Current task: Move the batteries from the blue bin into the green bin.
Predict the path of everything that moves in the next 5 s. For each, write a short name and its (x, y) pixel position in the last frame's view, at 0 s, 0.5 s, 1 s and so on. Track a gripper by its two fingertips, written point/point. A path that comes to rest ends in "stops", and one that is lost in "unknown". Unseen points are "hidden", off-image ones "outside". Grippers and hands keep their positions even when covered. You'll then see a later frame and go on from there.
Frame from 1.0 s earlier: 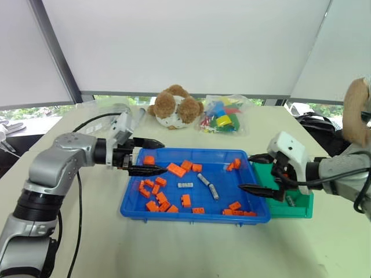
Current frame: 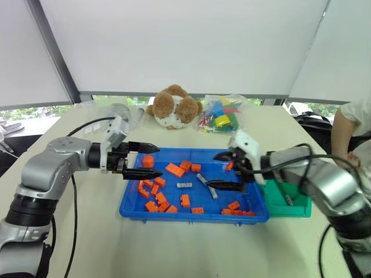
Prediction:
grey battery: (185, 185) (185, 185) (185, 185) (185, 184) (271, 151) (275, 191) hidden hidden hidden (276, 190) (279, 188)
grey battery: (203, 179) hidden hidden hidden (203, 179) (203, 179) (203, 179) (203, 179) (233, 170) (277, 156) hidden
orange toy brick: (185, 200) (185, 200) (194, 202) stops
left gripper: (161, 149)/(163, 173) (162, 145)/(165, 169) (161, 145)/(164, 169) (162, 144)/(165, 169) (165, 145)/(168, 170) (169, 147)/(172, 170) (168, 144)/(171, 169) (168, 144)/(171, 168) (169, 145)/(172, 169) stops
right gripper: (213, 158)/(205, 184) (187, 170)/(181, 193) (185, 173)/(180, 193) (185, 181)/(183, 187) (271, 149)/(268, 153) (281, 156)/(266, 174) (210, 166)/(198, 181) (203, 171)/(199, 186) (230, 170)/(231, 178) (269, 155)/(265, 166) (255, 154)/(239, 169)

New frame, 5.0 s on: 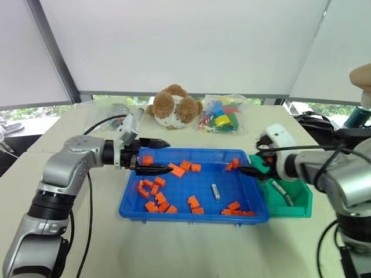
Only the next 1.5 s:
grey battery: (216, 192) (216, 192) (213, 193) (254, 158)
right gripper: (255, 154)/(239, 169) (213, 175)/(208, 195) (209, 195)/(210, 202) (250, 158)/(253, 165)

